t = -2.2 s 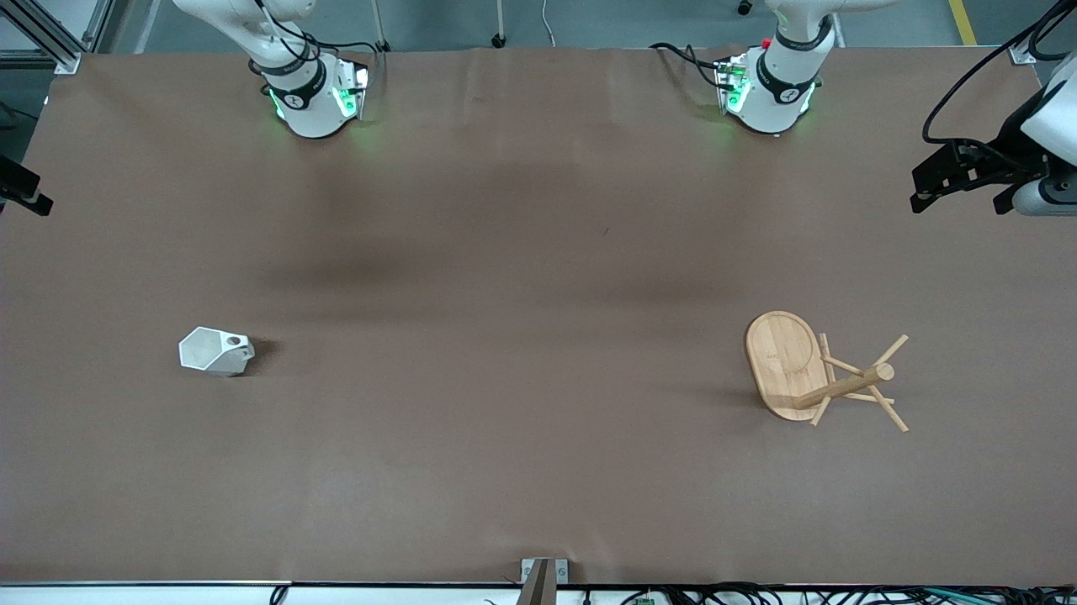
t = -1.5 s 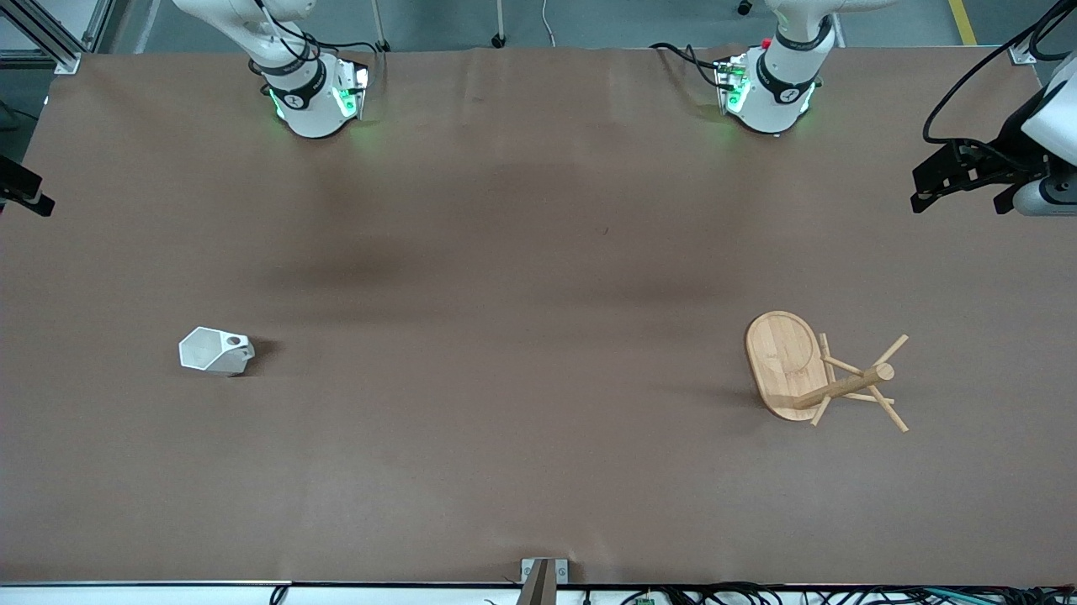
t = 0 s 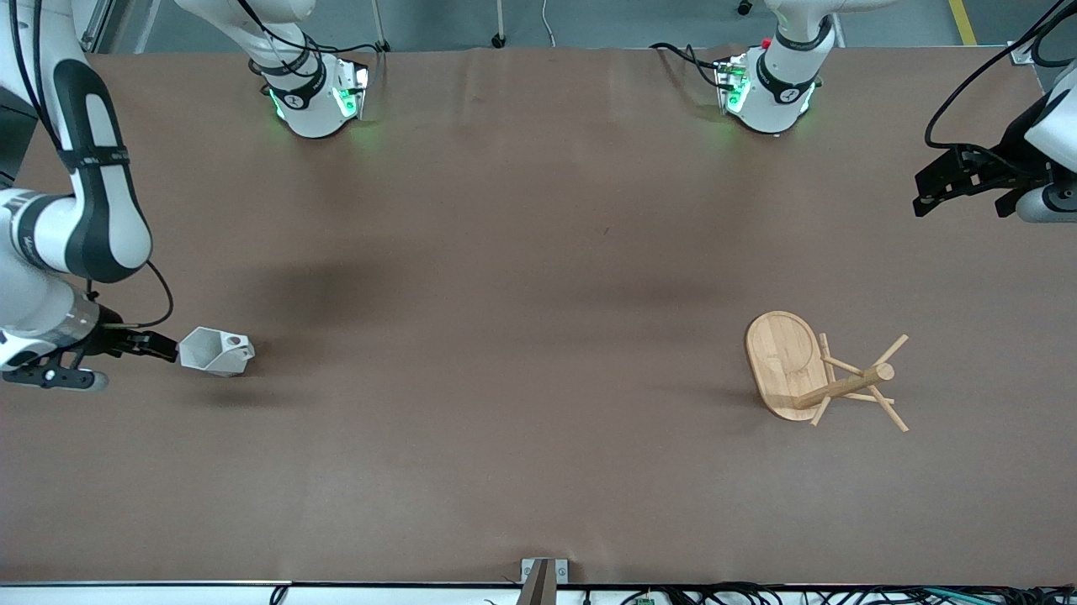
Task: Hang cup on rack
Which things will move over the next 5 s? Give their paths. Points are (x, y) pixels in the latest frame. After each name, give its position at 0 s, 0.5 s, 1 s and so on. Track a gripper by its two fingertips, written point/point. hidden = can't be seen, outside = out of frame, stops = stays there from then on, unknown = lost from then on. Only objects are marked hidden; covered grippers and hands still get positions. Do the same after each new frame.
white faceted cup: (215, 351) (215, 351) (215, 352) (215, 353) (207, 348) (254, 339) (346, 315) (446, 284) (545, 254) (570, 234) (595, 214)
robot's left gripper: (920, 211)/(995, 211) (920, 206)/(996, 206) (915, 205)/(991, 205) (915, 206)/(990, 206) (917, 207)/(993, 207) (914, 209)/(989, 208) (908, 208)/(984, 209) (863, 192)/(935, 219) (770, 169)/(826, 218) (682, 157)/(719, 215) (660, 158)/(688, 218)
robot's right gripper: (120, 351)/(169, 356) (152, 347)/(198, 351) (168, 346)/(199, 349) (183, 349)/(188, 349) (172, 346)/(177, 346) (208, 333)/(212, 334) (346, 324)/(349, 323) (465, 281)/(467, 281) (521, 257)/(522, 256) (567, 236)/(568, 235) (576, 221)/(577, 220)

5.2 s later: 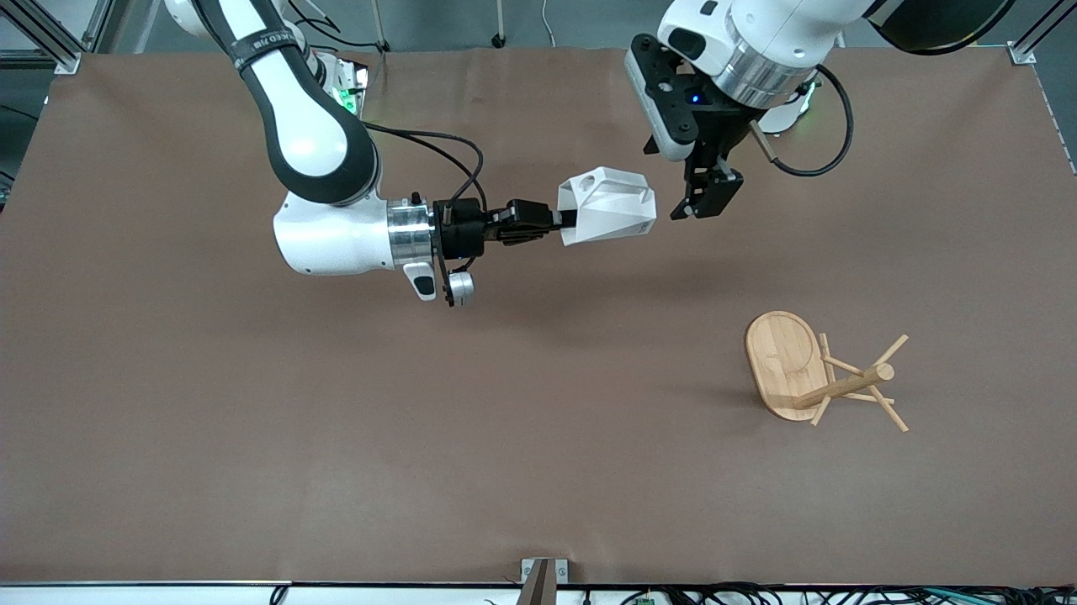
white faceted cup: (606, 205) (609, 202) (609, 202) (608, 203) (608, 203) (661, 236) (724, 276) (791, 333) (789, 343) (787, 352) (793, 362)
robot's left gripper: (651, 155)/(676, 215) (630, 161)/(654, 221) (617, 167)/(640, 226) (613, 180)/(634, 236) (615, 186)/(632, 233) (664, 202)/(696, 245) (716, 242)/(762, 264) (771, 304)/(814, 314) (762, 320)/(802, 326) (758, 326)/(798, 334) (776, 335)/(815, 344)
robot's right gripper: (578, 218)/(580, 216) (582, 214)/(583, 212) (582, 214)/(583, 212) (581, 217)/(582, 215) (581, 216)/(583, 214) (550, 240)/(560, 227) (355, 321)/(380, 308) (134, 315)/(180, 308) outside/(33, 259) outside outside/(7, 181)

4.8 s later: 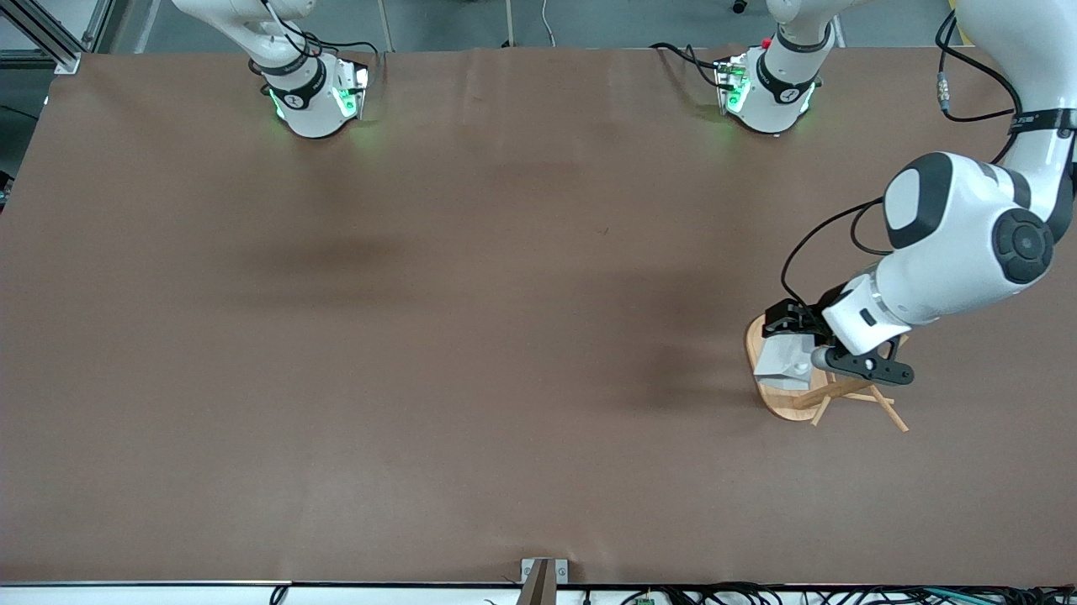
white faceted cup: (786, 358) (796, 363) (796, 366) (802, 369) (809, 373) (817, 376) (824, 381) stops
robot's left gripper: (766, 332)/(805, 341) (779, 335)/(818, 345) (776, 337)/(815, 347) (789, 341)/(828, 352) (796, 344)/(833, 356) (796, 347)/(840, 361) (801, 347)/(850, 361) (843, 310)/(902, 319) (877, 273)/(942, 275) (904, 239)/(976, 238) (886, 206)/(958, 205)
robot's right gripper: outside/(2, 185) outside/(15, 183) outside/(21, 184) stops

